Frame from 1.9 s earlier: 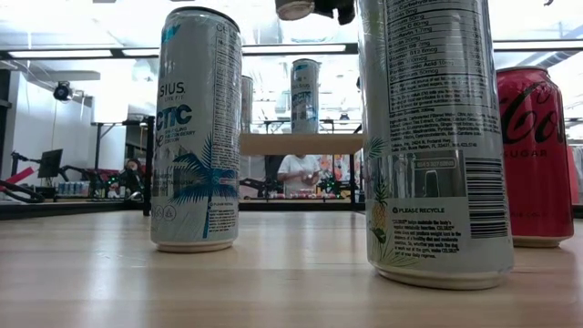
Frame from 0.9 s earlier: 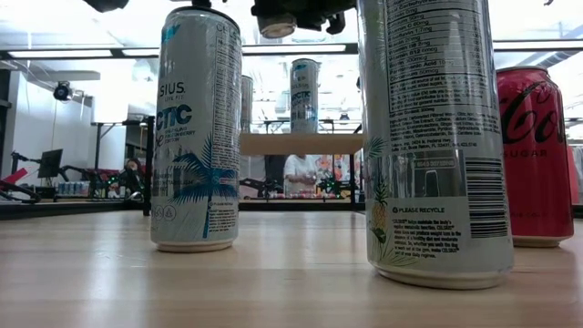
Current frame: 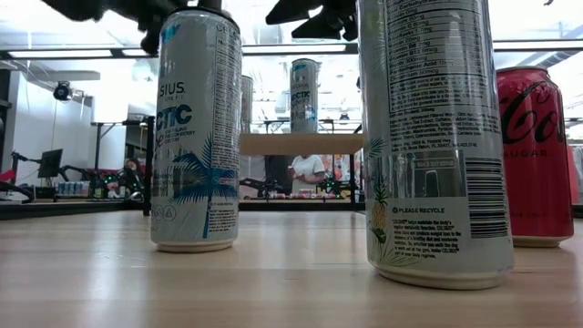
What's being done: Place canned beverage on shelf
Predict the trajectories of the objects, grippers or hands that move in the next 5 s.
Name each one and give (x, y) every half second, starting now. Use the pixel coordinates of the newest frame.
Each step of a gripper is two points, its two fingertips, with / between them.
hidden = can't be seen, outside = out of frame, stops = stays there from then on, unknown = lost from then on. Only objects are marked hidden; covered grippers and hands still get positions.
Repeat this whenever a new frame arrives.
robot's left gripper: (215, 49)/(230, 44) (204, 86)/(220, 82) (200, 99)/(216, 97) (198, 100)/(216, 98) (195, 97)/(217, 94) (183, 78)/(203, 73) (185, 90)/(196, 88) (196, 99)/(196, 99) (191, 89)/(191, 89) (206, 37)/(206, 37) (204, 64)/(204, 64)
robot's right gripper: (267, 18)/(291, 31) (267, 19)/(290, 32) (267, 20)/(290, 33) (267, 21)/(290, 33) (267, 22)/(290, 34) (277, 3)/(298, 18) (279, 1)/(300, 15) (280, 6)/(300, 19) (283, 14)/(303, 26) outside outside

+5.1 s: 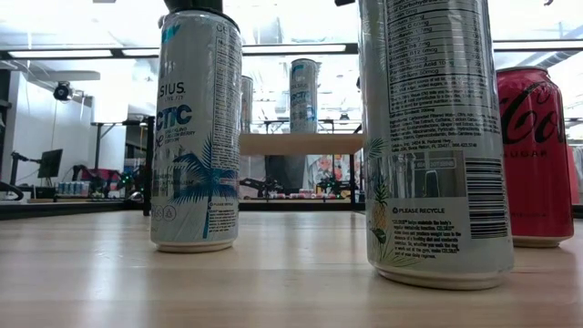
robot's left gripper: (204, 66)/(204, 66) (204, 68)/(204, 68) (201, 70)/(201, 70) (196, 67)/(196, 67) (201, 66)/(201, 66) (203, 71)/(203, 71) (195, 64)/(195, 64) (178, 75)/(178, 75) (178, 83)/(178, 83) (206, 42)/(206, 42) outside
robot's right gripper: outside outside outside outside outside outside outside outside outside (365, 34)/(366, 35) (412, 104)/(413, 104)

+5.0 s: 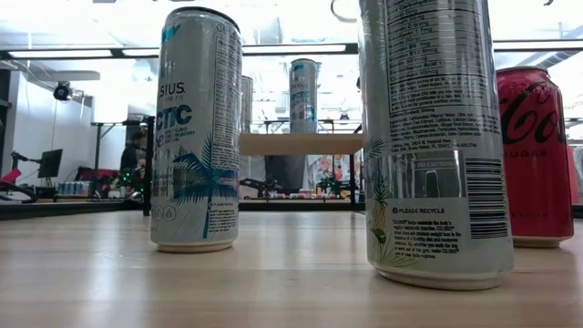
robot's right gripper: (412, 104)/(413, 104) (407, 130)/(415, 133) (424, 129)/(418, 133) (393, 129)/(387, 131) (399, 137)/(392, 140) (398, 150)/(392, 152) (396, 161)/(392, 162) (415, 142)/(413, 145) (406, 144)/(406, 151) (401, 144)/(403, 150) (411, 127)/(403, 132)

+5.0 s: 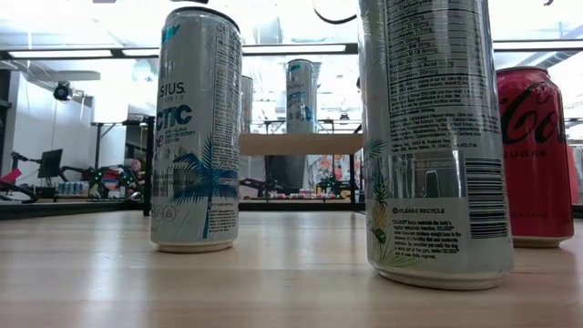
red soda can: hidden hidden hidden (355, 66) (341, 48) (338, 47) (332, 42) (326, 37) (320, 36) (264, 66) (253, 87)
robot's left gripper: (209, 2)/(209, 2) (209, 1)/(209, 1) outside outside (324, 34)/(335, 21) (327, 47)/(344, 38) (327, 49)/(345, 39) (320, 55)/(343, 47) (315, 55)/(336, 49) (261, 83)/(284, 76) (250, 104)/(273, 97)
robot's right gripper: (411, 127)/(403, 132) (407, 151)/(399, 156) (404, 130)/(400, 137) (359, 37)/(356, 47) (350, 19)/(348, 31) (345, 18)/(346, 31) (340, 16)/(343, 30) (325, 3)/(332, 21) outside/(336, 21) outside outside/(343, 1)

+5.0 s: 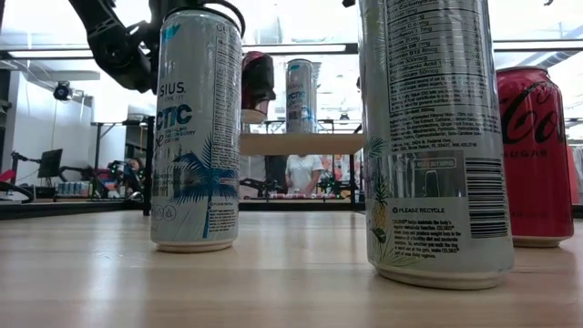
red soda can: (253, 87) (251, 96) (251, 99) (253, 99) (253, 98) (253, 98) (253, 98) (253, 98) (253, 98) (253, 98) (259, 103)
robot's left gripper: (250, 104)/(273, 97) (246, 113)/(269, 106) (245, 121)/(272, 113) (247, 114)/(276, 106) (250, 104)/(279, 98) (250, 99)/(279, 94) (247, 85)/(276, 78) (245, 69)/(273, 60) (250, 34)/(263, 35) (246, 94)/(247, 94) (264, 100)/(264, 100)

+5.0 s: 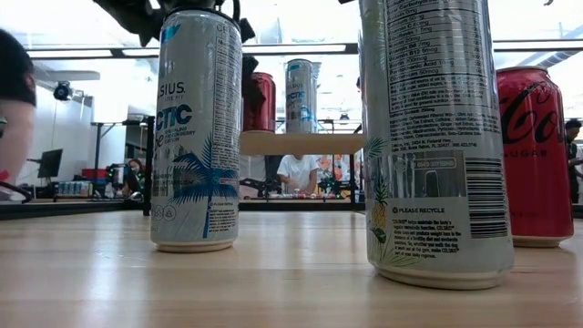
red soda can: (259, 103) (259, 103) (260, 105) (261, 107) (261, 108) (264, 109) (268, 111) (270, 113) stops
robot's left gripper: (264, 100)/(264, 100) (252, 55)/(252, 55) (263, 75)/(263, 75) (266, 81)/(266, 81) (239, 76)/(239, 76) (251, 96)/(251, 96) (265, 103)/(265, 103) (267, 100)/(267, 100) (267, 100)/(267, 100) (272, 99)/(272, 99) (272, 100)/(272, 100)

